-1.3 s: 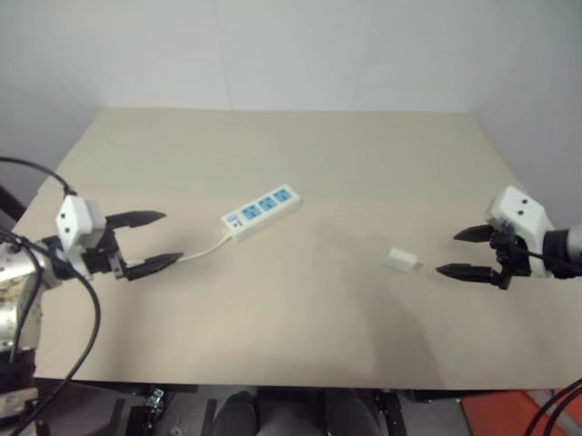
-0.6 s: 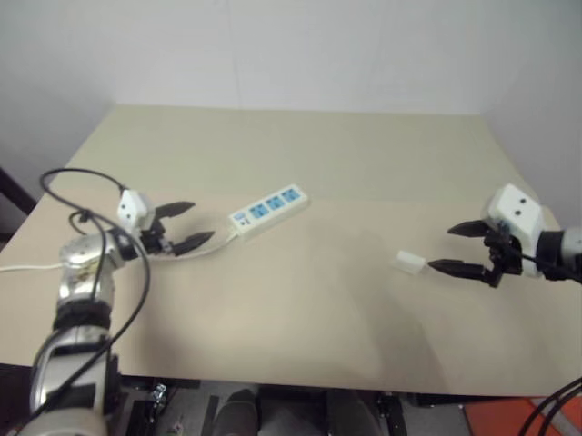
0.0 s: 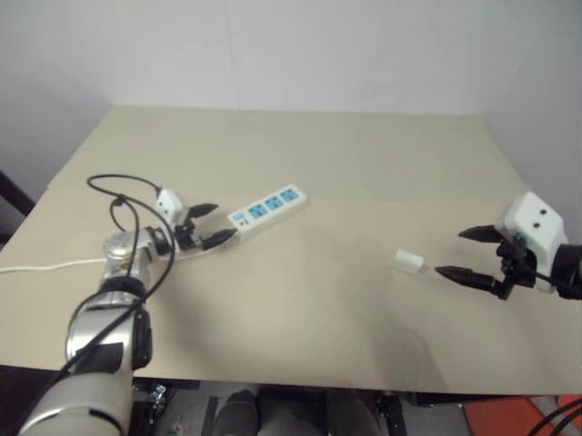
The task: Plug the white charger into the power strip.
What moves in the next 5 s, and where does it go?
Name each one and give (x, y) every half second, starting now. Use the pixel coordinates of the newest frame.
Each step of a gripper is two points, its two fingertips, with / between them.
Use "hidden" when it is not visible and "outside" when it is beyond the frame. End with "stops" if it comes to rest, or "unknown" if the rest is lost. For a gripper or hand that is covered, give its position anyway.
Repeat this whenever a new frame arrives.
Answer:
white power strip with blue sockets: (268, 211) (275, 218) (283, 226) (295, 239) (297, 246) (298, 250) (297, 250) (296, 247) (299, 253) (313, 268) (317, 272)
left gripper: (219, 205)/(237, 230) (230, 214)/(247, 239) (241, 223)/(256, 247) (256, 236)/(269, 262) (264, 238)/(274, 269) (267, 239)/(276, 272) (262, 240)/(272, 272) (259, 241)/(269, 266) (261, 245)/(269, 272) (275, 254)/(277, 285) (279, 257)/(281, 288)
right gripper: (457, 234)/(435, 269) (452, 237)/(429, 273) (446, 240)/(423, 277) (431, 240)/(408, 278) (423, 242)/(401, 279) (421, 243)/(400, 280) (425, 241)/(404, 280) (425, 239)/(405, 277) (426, 234)/(406, 273) (393, 229)/(381, 265) (395, 231)/(385, 265)

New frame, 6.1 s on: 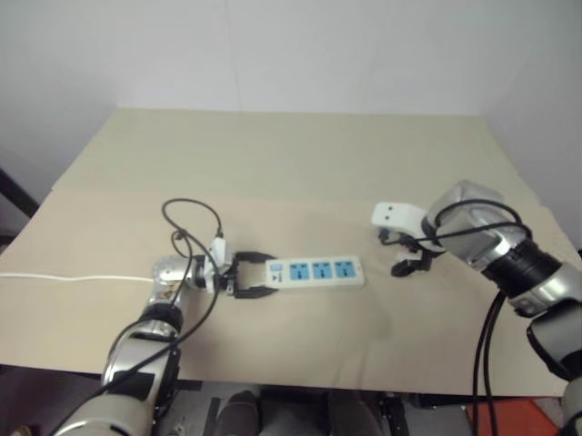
white power strip with blue sockets: (315, 272) (315, 272) (317, 279) (320, 288) (322, 294) stops
white charger: (409, 263) (411, 262) (365, 222) (330, 232) (310, 252) (306, 263) (305, 270) (306, 271) (307, 272) (307, 275) (307, 277)
left gripper: (276, 258)/(279, 290) (276, 259)/(278, 290) (279, 263)/(280, 295) (283, 269)/(281, 302) (285, 273)/(282, 307) stops
right gripper: (400, 244)/(392, 273) (402, 249)/(394, 267) (360, 208)/(351, 225) (326, 217)/(320, 233) (306, 238)/(303, 253) (302, 250)/(299, 265) (301, 256)/(298, 271) (302, 258)/(299, 272) (303, 259)/(300, 273) (303, 261)/(300, 277) (304, 264)/(301, 281)

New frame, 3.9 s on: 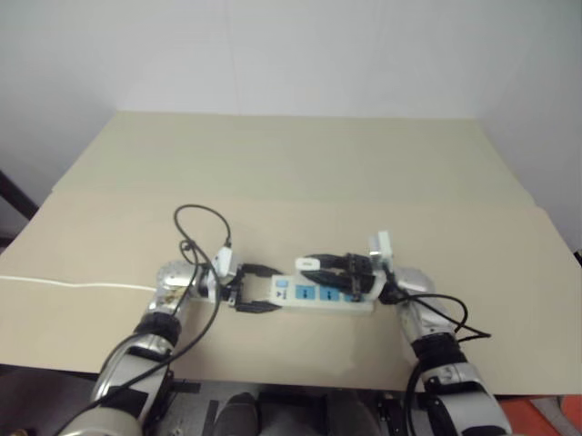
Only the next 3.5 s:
left gripper: (285, 275)/(283, 307) (285, 275)/(283, 307) (285, 275)/(283, 307) (286, 275)/(284, 307) (285, 275)/(283, 307) (284, 275)/(283, 307) (286, 274)/(284, 310) (235, 259)/(235, 299)
right gripper: (303, 258)/(300, 272) (303, 261)/(300, 276) (303, 264)/(301, 280) (304, 266)/(301, 283) (304, 263)/(302, 284) (308, 258)/(303, 286) (325, 249)/(317, 286) (394, 252)/(387, 290)

